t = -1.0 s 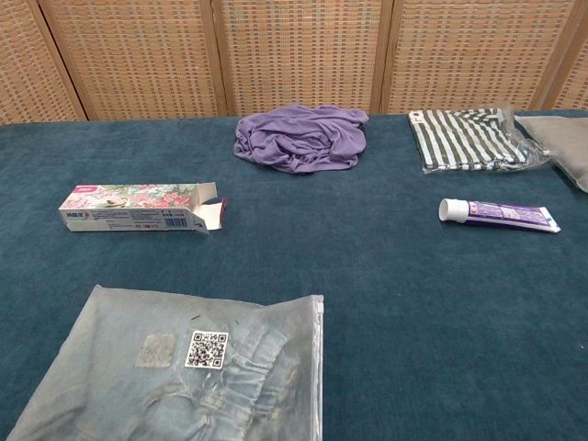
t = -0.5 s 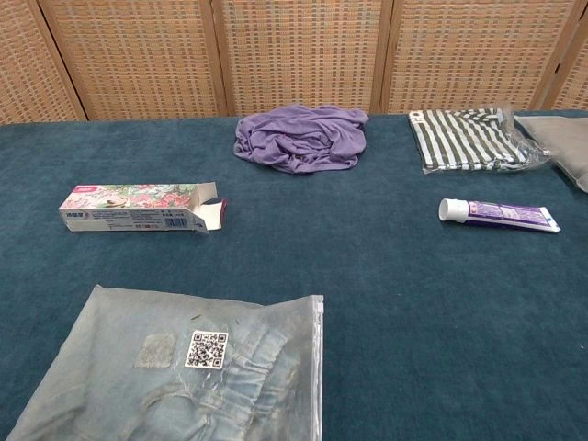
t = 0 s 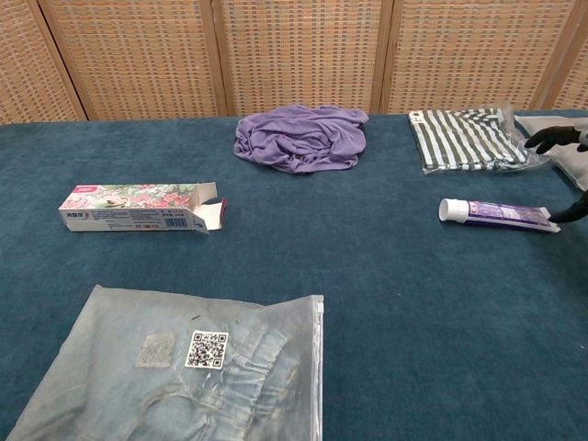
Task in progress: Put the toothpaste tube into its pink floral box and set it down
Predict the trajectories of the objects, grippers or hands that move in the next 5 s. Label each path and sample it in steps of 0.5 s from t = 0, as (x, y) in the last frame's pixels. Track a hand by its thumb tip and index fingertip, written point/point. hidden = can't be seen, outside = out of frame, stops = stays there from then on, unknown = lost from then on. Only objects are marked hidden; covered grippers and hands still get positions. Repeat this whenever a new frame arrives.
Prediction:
purple toothpaste tube: (498, 214) (498, 214) (498, 214) (501, 217) (509, 201) (526, 167) (542, 165) (550, 153) (542, 116) (521, 40) (494, 4)
pink floral toothpaste box: (140, 208) (140, 208) (140, 208) (140, 208) (140, 208) (140, 208) (140, 208) (144, 202) (178, 164) (272, 125) (342, 117)
left robot hand: outside outside outside outside outside (9, 200)/(62, 106) (107, 230)/(154, 155) (122, 228)/(160, 162) (162, 186)/(176, 140) (251, 153)/(258, 102) (320, 148)/(324, 95)
right robot hand: (549, 220)/(526, 146) (503, 222)/(493, 183) (499, 231)/(492, 198) (503, 231)/(500, 205) (507, 212)/(506, 186) (531, 180)/(527, 152) (547, 179)/(543, 150) (555, 167)/(551, 138) (549, 130)/(544, 98) (532, 52)/(527, 25) (513, 12)/(507, 0)

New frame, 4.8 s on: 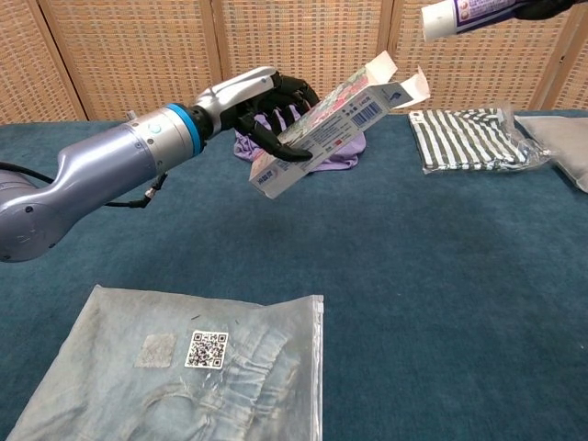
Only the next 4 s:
purple toothpaste tube: (500, 6) (485, 3) (476, 6) (468, 9) (441, 36) (394, 79) (310, 141) (259, 200) (253, 221)
pink floral toothpaste box: (334, 127) (354, 103) (363, 100) (375, 96) (396, 92) (391, 89) (318, 138) (266, 201) (259, 223)
left robot hand: (311, 156)/(319, 103) (332, 137)/(333, 83) (341, 135)/(342, 80) (352, 133)/(353, 78) (372, 130)/(371, 76) (367, 125)/(366, 72) (294, 165)/(306, 116) (240, 211)/(269, 158) (175, 185)/(211, 110)
right robot hand: (514, 15)/(511, 0) (512, 8)/(501, 0) (508, 6)/(496, 0) (503, 5)/(490, 0) (504, 5)/(492, 0) outside outside outside outside

